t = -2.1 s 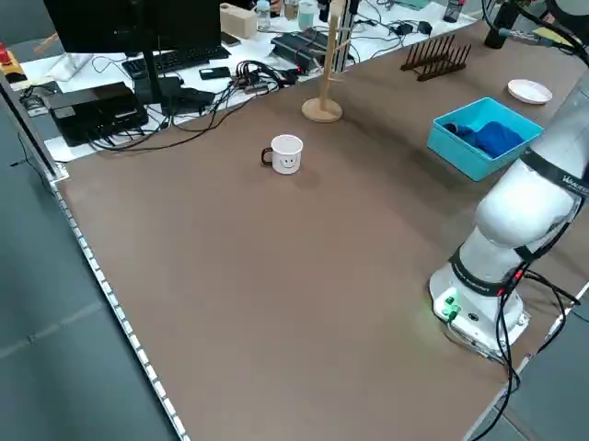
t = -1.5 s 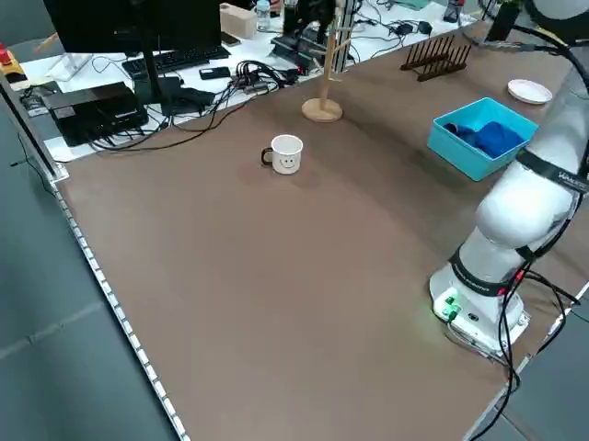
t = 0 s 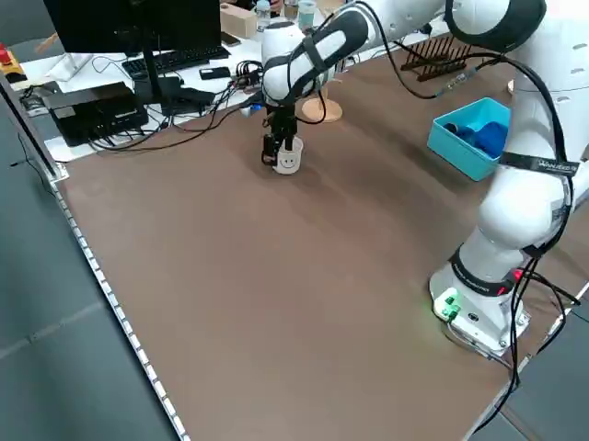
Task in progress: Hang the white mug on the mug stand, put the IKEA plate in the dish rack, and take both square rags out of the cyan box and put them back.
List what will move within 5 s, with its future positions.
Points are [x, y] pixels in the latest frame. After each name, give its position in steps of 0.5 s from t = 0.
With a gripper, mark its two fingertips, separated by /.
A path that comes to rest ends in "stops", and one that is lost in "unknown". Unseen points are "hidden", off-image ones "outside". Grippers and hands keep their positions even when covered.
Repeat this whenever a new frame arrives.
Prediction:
white mug: [284, 154] [285, 139] [286, 124] [293, 107] [306, 89] [318, 70] [320, 69] [319, 73] stops
pale pink plate: [529, 91] [528, 90] [528, 89] hidden hidden hidden hidden hidden hidden [470, 15] [469, 14]
robot's left gripper: [288, 149]/[274, 164] [284, 157]/[278, 164] [276, 133]/[275, 134] [283, 87]/[281, 87] [299, 63]/[297, 63] [309, 54]/[308, 53] [315, 54]/[313, 54] [327, 56]/[319, 53] [339, 64]/[311, 59] [357, 33]/[327, 35] [418, 34]/[390, 38]
robot's right gripper: [533, 48]/[527, 52] [525, 75]/[520, 81] [521, 81]/[519, 85] [520, 79]/[520, 79] [528, 32]/[528, 33] [528, 0]/[528, 1] outside outside outside outside outside

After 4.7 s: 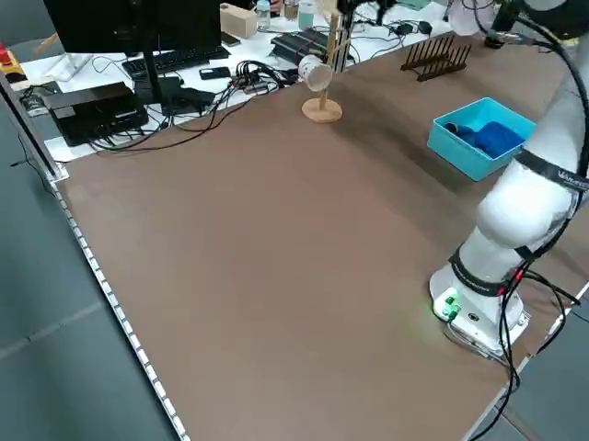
pale pink plate: [470, 15] [469, 14] [467, 13] [466, 13] [469, 15] [472, 18] [471, 20] [470, 23] [470, 26] [470, 28] [469, 31]
blue rag with gray trim: [462, 134] [462, 134] [462, 134] [462, 134] [462, 134] [462, 134] [467, 115] [472, 92] [432, 91] [392, 90] [352, 89]
robot's left gripper: [375, 25]/[346, 29] [439, 50]/[414, 54] [470, 91]/[446, 96] [475, 125]/[454, 129] [462, 141]/[444, 144] [456, 143]/[447, 145] [452, 138]/[449, 139] [467, 92]/[463, 92] [435, 64]/[431, 64] [380, 71]/[375, 71] [353, 93]/[348, 94]
robot's right gripper: outside outside/[486, 0] [483, 7]/[483, 7] [483, 3]/[483, 3] [486, 1]/[486, 1] [490, 4]/[490, 4] outside [488, 1]/[487, 1] [486, 7]/[485, 7] [485, 9]/[484, 9] [490, 5]/[479, 13]

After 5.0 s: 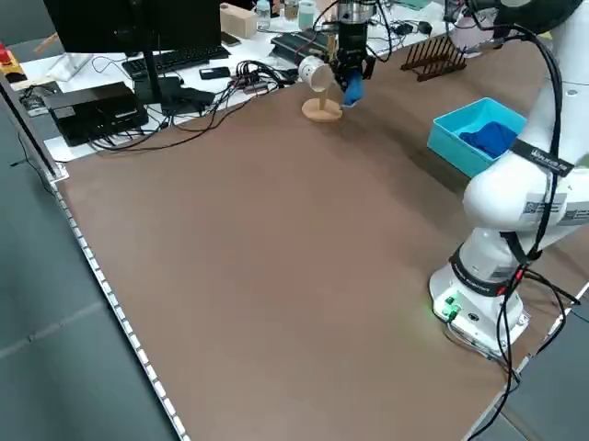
pale pink plate: [469, 31] [468, 32] [467, 32] [467, 33] [467, 33] [465, 36] [462, 39] stops
blue rag with gray trim: [352, 89] [350, 89] [349, 88] [349, 87] [349, 86] [345, 94] [341, 104] [334, 123] [319, 176] [289, 208] [269, 223]
robot's left gripper: [353, 93]/[348, 94] [349, 93]/[344, 94] [349, 93]/[344, 93] [349, 92]/[344, 93] [348, 90]/[343, 91] [348, 89]/[343, 89] [348, 90]/[343, 91] [330, 128]/[325, 128] [323, 179]/[318, 179] [289, 206]/[284, 206] [266, 226]/[260, 226]
robot's right gripper: [490, 5]/[479, 13] [492, 1]/[476, 15] [490, 2]/[479, 11] [487, 4]/[483, 8] [489, 3]/[480, 10] [490, 3]/[478, 12] outside/[473, 15] outside/[472, 11] outside outside outside

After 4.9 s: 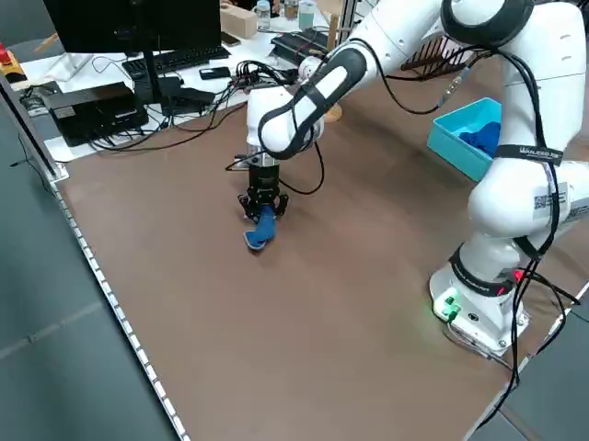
blue rag with gray trim: [261, 229] [299, 201] [337, 174] [351, 166] [322, 186] [277, 215] [293, 170] [352, 143] [410, 116] [457, 98] [457, 116]
deep blue rag: [492, 140] [492, 140] [492, 140] [492, 140] [491, 138] [489, 134] [498, 63] [503, 67] [508, 70] [511, 74] [505, 78]
robot's left gripper: [265, 227]/[260, 228] [285, 199]/[280, 200] [339, 165]/[335, 166] [354, 159]/[350, 160] [321, 188]/[317, 189] [281, 211]/[275, 212] [295, 167]/[290, 168] [359, 100]/[354, 101] [421, 88]/[416, 88] [459, 98]/[454, 99] [473, 116]/[467, 118]
robot's right gripper: outside [511, 39]/[505, 41] [511, 90]/[502, 96] [509, 116]/[499, 123] [500, 128]/[491, 135] [491, 120]/[490, 120] [505, 44]/[504, 44] [507, 51]/[507, 51] [508, 56]/[508, 56] [523, 58]/[522, 58] [520, 66]/[520, 66]

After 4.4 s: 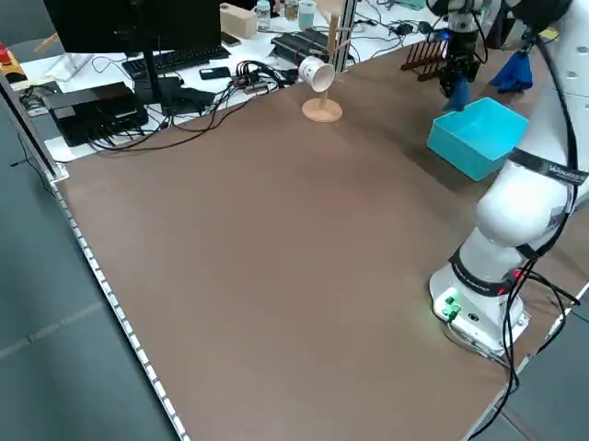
blue rag with gray trim: [457, 95] [457, 112] [457, 130] [456, 137] stops
deep blue rag: [513, 73] [506, 77] [500, 82] [498, 82] [498, 80] [500, 75] [503, 71] [505, 71] [505, 93] [493, 128] [491, 135]
robot's left gripper: [454, 96]/[449, 97] [470, 112]/[465, 114] [478, 108]/[459, 115] [466, 84]/[446, 89] [401, 47]/[379, 50] [358, 25]/[333, 30] [354, 18]/[326, 23] [353, 11]/[326, 15] stops
robot's right gripper: [520, 58]/[520, 58] [524, 62]/[524, 63] [498, 76]/[498, 76] [489, 81]/[489, 81] [510, 61]/[510, 62] [524, 18]/[524, 18] [516, 24]/[515, 24] [512, 53]/[511, 53] [514, 69]/[513, 69] [514, 88]/[512, 90] [509, 49]/[493, 52]

